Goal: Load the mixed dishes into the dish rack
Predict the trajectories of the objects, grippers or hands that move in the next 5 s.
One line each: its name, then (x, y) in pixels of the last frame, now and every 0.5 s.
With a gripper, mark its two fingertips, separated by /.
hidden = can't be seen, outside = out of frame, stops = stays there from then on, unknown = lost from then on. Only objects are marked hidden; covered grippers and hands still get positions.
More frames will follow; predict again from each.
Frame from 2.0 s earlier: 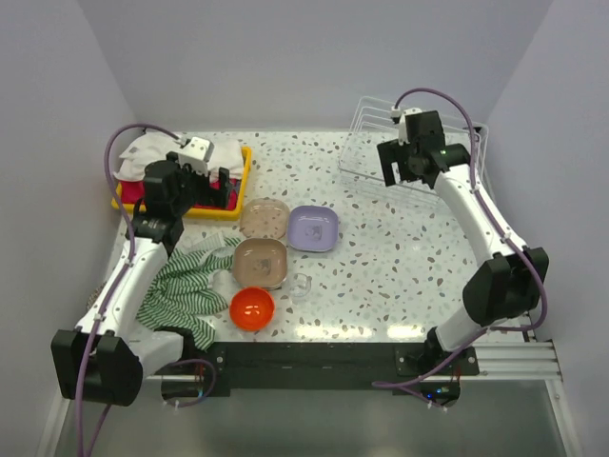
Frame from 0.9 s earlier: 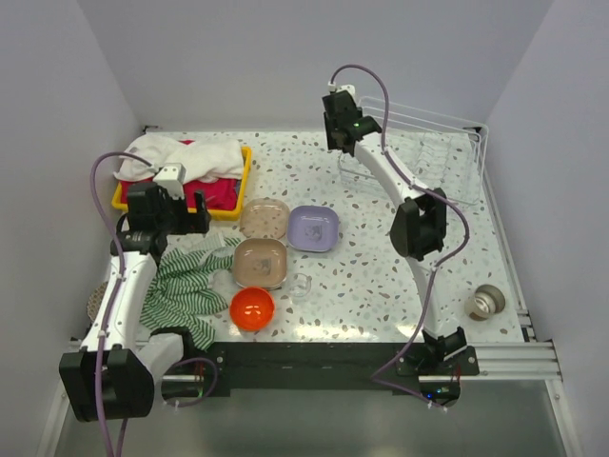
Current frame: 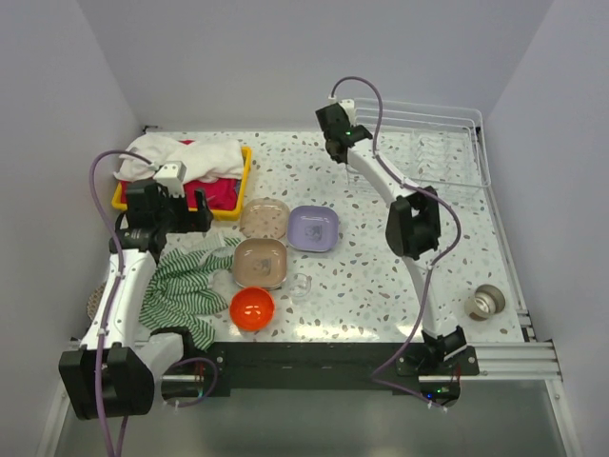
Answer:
white wire dish rack: (417, 149) (425, 152) (428, 170) (429, 177) (438, 184) (421, 177) (405, 188) (396, 188) stops
robot's left gripper: (180, 215)/(212, 215) (187, 218)/(217, 220) (194, 219)/(223, 223) (207, 218)/(233, 227) (218, 222)/(241, 234) (217, 220)/(241, 232) (218, 219)/(241, 233) (227, 226)/(248, 242) (272, 243)/(278, 272) (288, 280)/(287, 302) (299, 293)/(296, 310)
robot's right gripper: (348, 153)/(349, 153) (360, 161)/(360, 160) (373, 206)/(373, 206) (388, 230)/(396, 219) (373, 212)/(379, 202) (381, 216)/(382, 216) (390, 240)/(390, 239) (398, 241)/(398, 238) (396, 218)/(408, 193) (397, 233)/(422, 224) (413, 237)/(439, 234)

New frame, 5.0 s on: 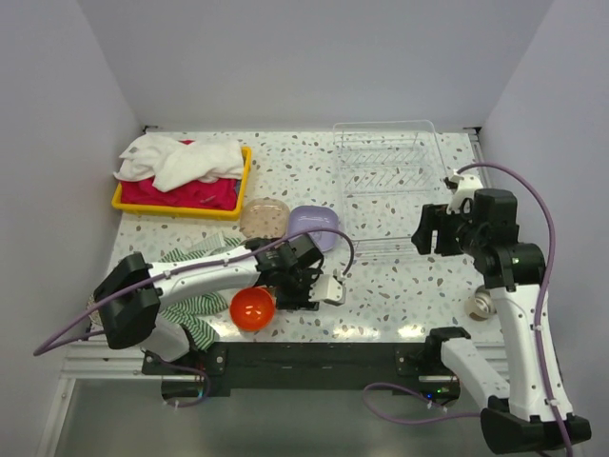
clear drinking glass: hidden hidden (290, 202) (308, 203) (321, 203) (328, 201) (333, 186) (337, 153) (342, 134) (352, 138) hidden
robot's left gripper: (298, 293)/(296, 310) (300, 290)/(300, 291) (285, 208)/(285, 209) (306, 213)/(306, 214) (322, 212)/(321, 212) (330, 208)/(329, 209) (332, 205)/(325, 214) (302, 233)/(301, 258) (276, 234)/(278, 262) (271, 235)/(275, 262) (271, 238)/(275, 266)
robot's right gripper: (413, 237)/(440, 234) (403, 237)/(427, 236) (364, 190)/(376, 206) (354, 169)/(364, 188) (331, 176)/(340, 195) (329, 181)/(336, 196) (328, 182)/(335, 192) (331, 135)/(342, 138) (341, 119)/(354, 120) (348, 117)/(362, 117) (348, 130)/(361, 130)

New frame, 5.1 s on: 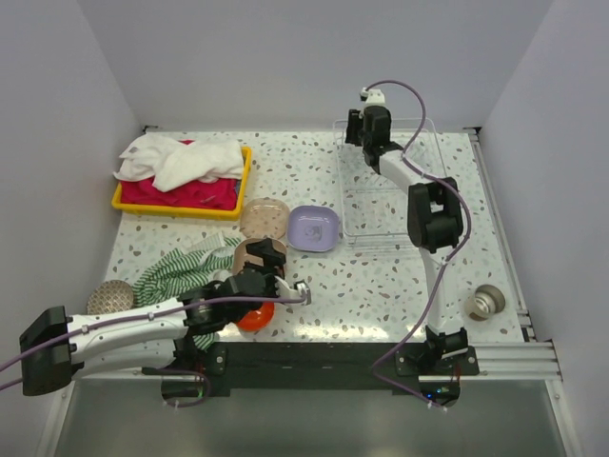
beige metal cup: (485, 302) (485, 302) hidden (485, 302) (485, 302) hidden hidden (469, 191) (399, 142) (376, 144) (362, 150)
robot's left gripper: (271, 239)/(275, 267) (271, 236)/(276, 265) (277, 226)/(284, 257) (287, 202)/(299, 236) (287, 197)/(300, 231) (289, 197)/(302, 231) (298, 186)/(315, 219) (314, 151)/(337, 159) (343, 163)/(349, 144) (361, 173)/(367, 147) (363, 171)/(368, 144)
robot's right gripper: (348, 131)/(361, 130) (345, 143)/(372, 142) (397, 147)/(432, 139) (460, 272)/(487, 265) (473, 295)/(495, 293) (473, 305)/(481, 305) (479, 299)/(480, 299) (474, 198)/(475, 198) (401, 161)/(402, 161) (379, 164)/(380, 164) (365, 170)/(366, 170)

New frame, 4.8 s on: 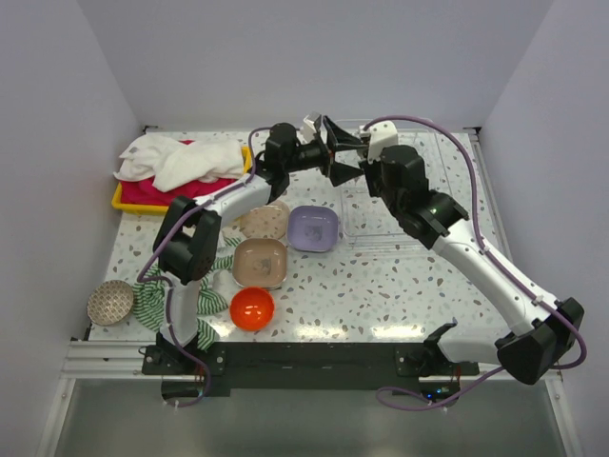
white wire dish rack: (393, 185) (393, 185) (393, 185) (393, 185) (393, 185) (394, 189) (407, 210) stops
clear drinking glass: hidden hidden hidden (361, 142) (361, 142) (362, 145) (374, 163) hidden hidden hidden hidden
beige metal cup: (367, 148) (352, 154) (351, 156) (336, 148) (304, 125) (293, 100) (361, 122) (400, 149) (401, 161) (400, 164) (399, 166)
robot's left gripper: (363, 171)/(368, 145) (363, 169)/(367, 145) (359, 163)/(367, 146) (316, 152)/(333, 147) (263, 122)/(285, 120) (275, 88)/(297, 95) (352, 108)/(370, 129) (395, 132)/(410, 157) (400, 141)/(414, 165) stops
robot's right gripper: (371, 167)/(372, 167) (360, 173)/(360, 173) (352, 196)/(375, 182) (375, 230)/(386, 209) (382, 247)/(385, 226) (386, 242)/(386, 240) (398, 273)/(398, 270) (407, 273)/(411, 248) (407, 225)/(427, 206) (408, 214)/(432, 198) (410, 212)/(435, 198)

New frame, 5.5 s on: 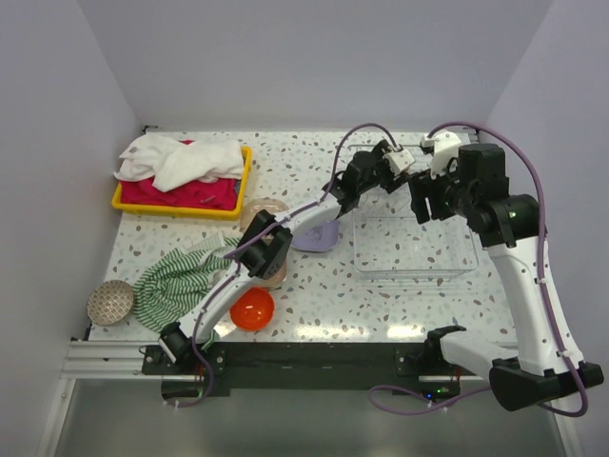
robot's left gripper: (392, 152)/(406, 174) (393, 152)/(407, 175) (396, 138)/(414, 163) (291, 102)/(322, 117) (215, 153)/(250, 162) (220, 163)/(253, 171) (224, 161)/(256, 169) (227, 161)/(258, 170) (230, 166)/(261, 174) stops
robot's right gripper: (413, 205)/(439, 194) (412, 201)/(439, 191) (413, 194)/(441, 185) (398, 181)/(426, 174) (379, 172)/(404, 166) (388, 169)/(415, 163) (391, 167)/(416, 161) (392, 160)/(414, 155) (395, 164)/(416, 156) (394, 168)/(414, 160) (394, 171)/(413, 163)

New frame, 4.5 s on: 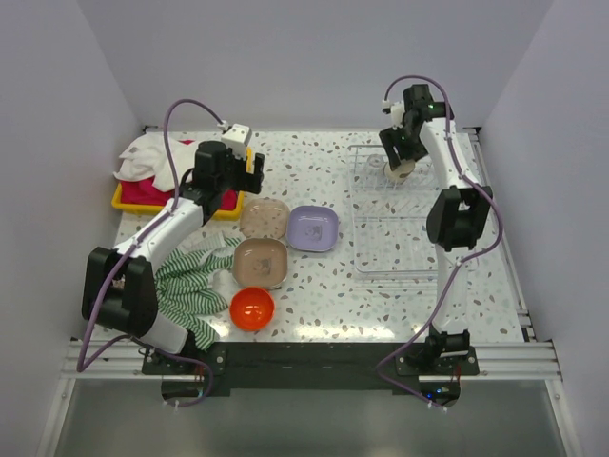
robot's left gripper: (231, 167)/(262, 176) (233, 169)/(263, 178) (233, 173)/(263, 182) (235, 175)/(265, 185) (237, 176)/(266, 187) (240, 178)/(269, 188) (242, 175)/(270, 185) (240, 176)/(269, 187) (242, 169)/(271, 181) (244, 169)/(272, 181) (248, 170)/(275, 182)
robot's right gripper: (394, 168)/(414, 160) (394, 171)/(413, 163) (397, 174)/(416, 163) (400, 174)/(417, 162) (400, 176)/(415, 162) (395, 180)/(413, 163) (392, 181)/(415, 163) (391, 180)/(417, 165) (394, 177)/(422, 165) (399, 170)/(420, 161) (400, 166)/(419, 156)

